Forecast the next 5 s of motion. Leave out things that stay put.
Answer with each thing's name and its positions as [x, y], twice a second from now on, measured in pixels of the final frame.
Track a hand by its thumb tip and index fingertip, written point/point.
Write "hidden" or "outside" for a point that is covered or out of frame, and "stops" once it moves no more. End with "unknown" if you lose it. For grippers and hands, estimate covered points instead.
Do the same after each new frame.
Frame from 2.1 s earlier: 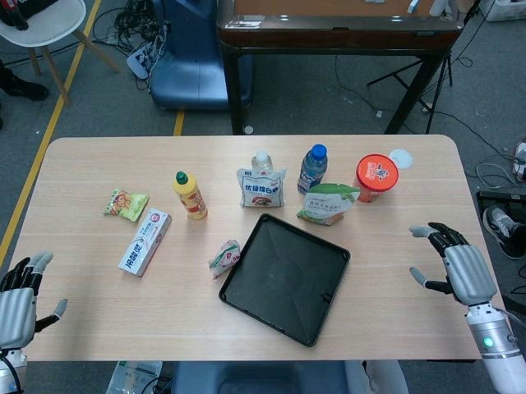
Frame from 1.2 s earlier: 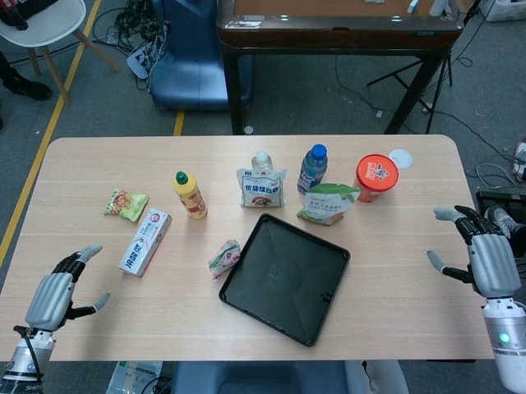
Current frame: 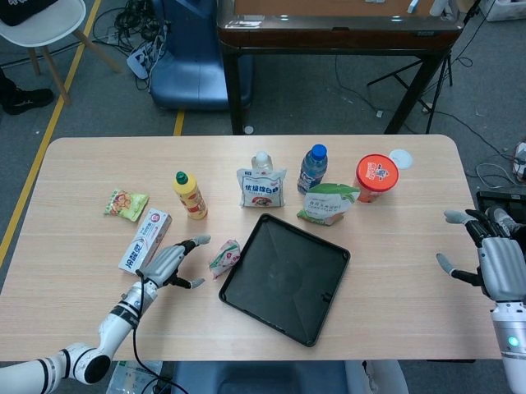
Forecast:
left robot hand: [203, 280]/[210, 238] [218, 274]/[223, 234] [226, 271]/[228, 231] [229, 268]/[232, 232] [232, 266]/[236, 236] [228, 263]/[234, 242] [221, 260]/[230, 239] [223, 256]/[235, 237] [232, 254]/[244, 237] [235, 256]/[251, 242] [237, 258]/[253, 243]
right robot hand: [438, 255]/[445, 213] [443, 257]/[450, 215] [446, 257]/[454, 215] [448, 258]/[456, 216] [449, 258]/[457, 217] [448, 257]/[456, 216] [445, 256]/[452, 214] [441, 256]/[449, 214] [443, 258]/[451, 217] [445, 259]/[453, 218] [447, 260]/[455, 219]

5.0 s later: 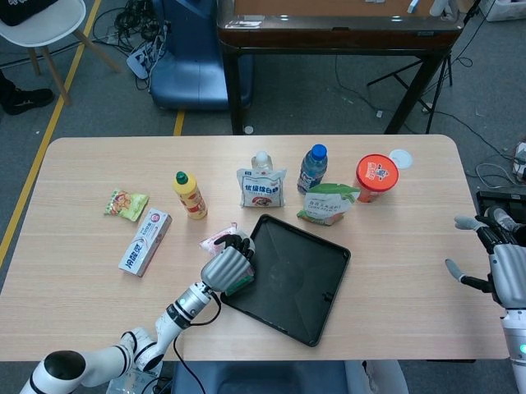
left robot hand: [237, 258]/[253, 243] [238, 259]/[255, 242] [238, 259]/[256, 242] [238, 259]/[258, 241] [237, 259]/[260, 238] [232, 259]/[254, 231] [225, 262]/[242, 229] [219, 268]/[231, 228] [217, 267]/[229, 224] [223, 268]/[234, 222] [229, 270]/[240, 223]

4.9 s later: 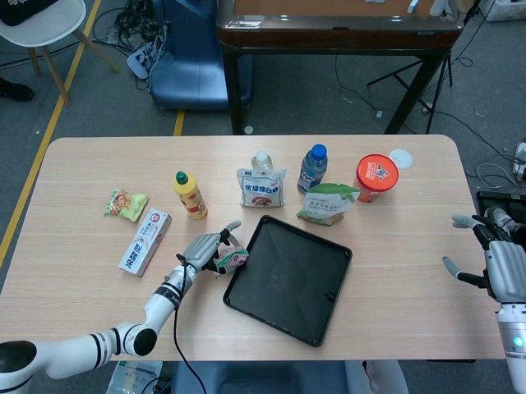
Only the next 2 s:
left robot hand: [228, 270]/[240, 223] [235, 270]/[241, 225] [233, 271]/[238, 222] [199, 254]/[200, 200] [139, 258]/[133, 205]
right robot hand: [445, 259]/[453, 218] [442, 258]/[450, 217] [440, 256]/[448, 215] [437, 255]/[444, 214] [422, 262]/[423, 221]

